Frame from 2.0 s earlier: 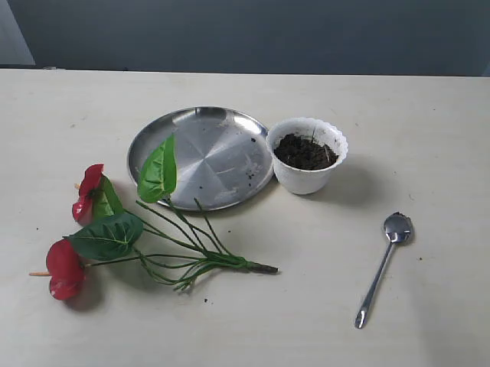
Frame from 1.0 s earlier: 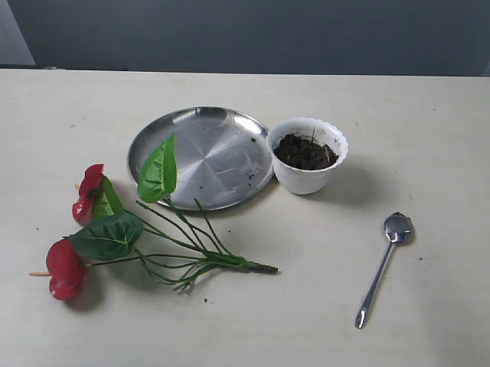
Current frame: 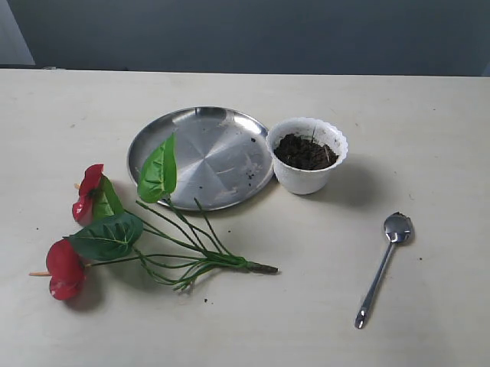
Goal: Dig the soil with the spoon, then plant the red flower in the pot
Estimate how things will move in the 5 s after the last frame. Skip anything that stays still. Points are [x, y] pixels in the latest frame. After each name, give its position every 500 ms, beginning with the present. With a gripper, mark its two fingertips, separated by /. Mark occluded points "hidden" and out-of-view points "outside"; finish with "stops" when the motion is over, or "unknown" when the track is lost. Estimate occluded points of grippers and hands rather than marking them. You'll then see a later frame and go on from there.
metal spoon: [384, 266] [384, 266] [384, 266] [384, 266] [384, 266] [383, 266] [374, 231] [373, 179] [372, 140] [372, 149] [369, 149]
robot's right gripper: outside [409, 222]/[410, 222] [437, 144]/[437, 144] [354, 226]/[375, 226] [368, 266]/[408, 266] [351, 269]/[388, 275] [371, 274]/[375, 274] [400, 131]/[403, 128] [367, 155]/[368, 152] [378, 148]/[379, 145] [381, 155]/[382, 152]

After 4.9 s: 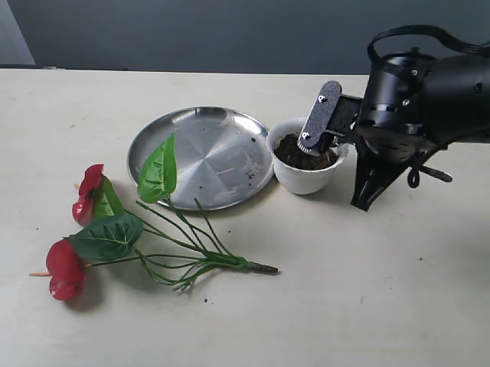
metal spoon: [373, 153] [352, 134] [265, 102] [221, 135] [205, 149] [203, 154] stops
red flower with green leaves: [139, 231] [139, 231] [139, 231] [139, 231] [139, 231] [139, 231] [139, 231] [139, 231] [139, 231] [139, 231] [152, 218]
robot's right gripper: [385, 159]/[386, 156] [371, 171]/[373, 168] [250, 111]/[253, 109] [205, 148]/[208, 147] [210, 157]/[212, 156] [205, 170]/[228, 158] [226, 160]/[241, 149] [227, 248]/[235, 229] [195, 234]/[213, 196] [191, 257]/[208, 222] [196, 246]/[197, 244]

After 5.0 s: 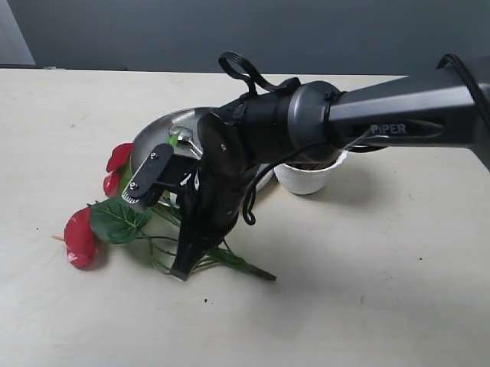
red flower with green leaves: [152, 218] [96, 80] [263, 18] [374, 21] [350, 46] [338, 56] [327, 66] [319, 73] stops
robot's right gripper: [196, 246]/[197, 244] [133, 137]/[134, 135] [294, 53]/[296, 53] [345, 60]/[346, 60] [328, 89]/[329, 89] [316, 116]/[318, 115] [308, 138]/[319, 134] [314, 139]/[327, 134] [408, 181]/[409, 181] [429, 245]/[429, 245] [450, 219]/[450, 219]

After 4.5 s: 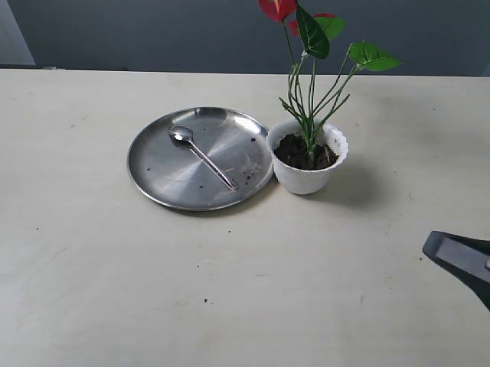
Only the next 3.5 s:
robot's right gripper: [429, 245]/[429, 245] [450, 219]/[450, 219] outside outside outside stops

